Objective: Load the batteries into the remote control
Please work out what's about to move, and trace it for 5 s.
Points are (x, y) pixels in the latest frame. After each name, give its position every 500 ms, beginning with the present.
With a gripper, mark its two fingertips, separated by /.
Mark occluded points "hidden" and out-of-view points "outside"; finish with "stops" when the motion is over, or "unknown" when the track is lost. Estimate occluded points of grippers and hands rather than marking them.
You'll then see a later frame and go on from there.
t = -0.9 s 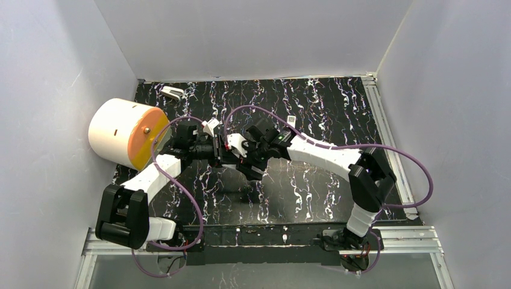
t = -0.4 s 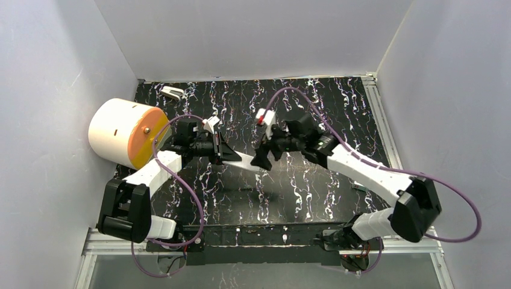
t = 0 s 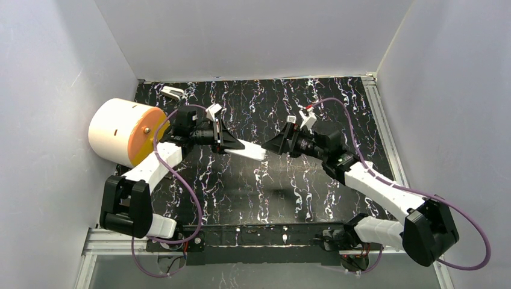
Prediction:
white remote control: (246, 149) (247, 141) (246, 138) (245, 134) (245, 131) (246, 138) (246, 147) (242, 149) (241, 139) hidden hidden
robot's left gripper: (244, 148)/(245, 147) (246, 139)/(246, 137) (245, 137)/(245, 135) (245, 134)/(245, 132) (244, 129)/(245, 127) (247, 138)/(248, 137) (244, 145)/(244, 145) (241, 147)/(241, 147) (228, 140)/(240, 144) (196, 138)/(218, 135) (192, 143)/(216, 138)
robot's right gripper: (263, 144)/(274, 147) (260, 136)/(264, 141) (261, 137)/(261, 139) (260, 133)/(260, 134) (254, 124)/(254, 125) (258, 132)/(261, 133) (257, 152)/(257, 147) (251, 156)/(250, 155) (248, 149)/(249, 147) (271, 143)/(275, 141) (274, 150)/(277, 148)

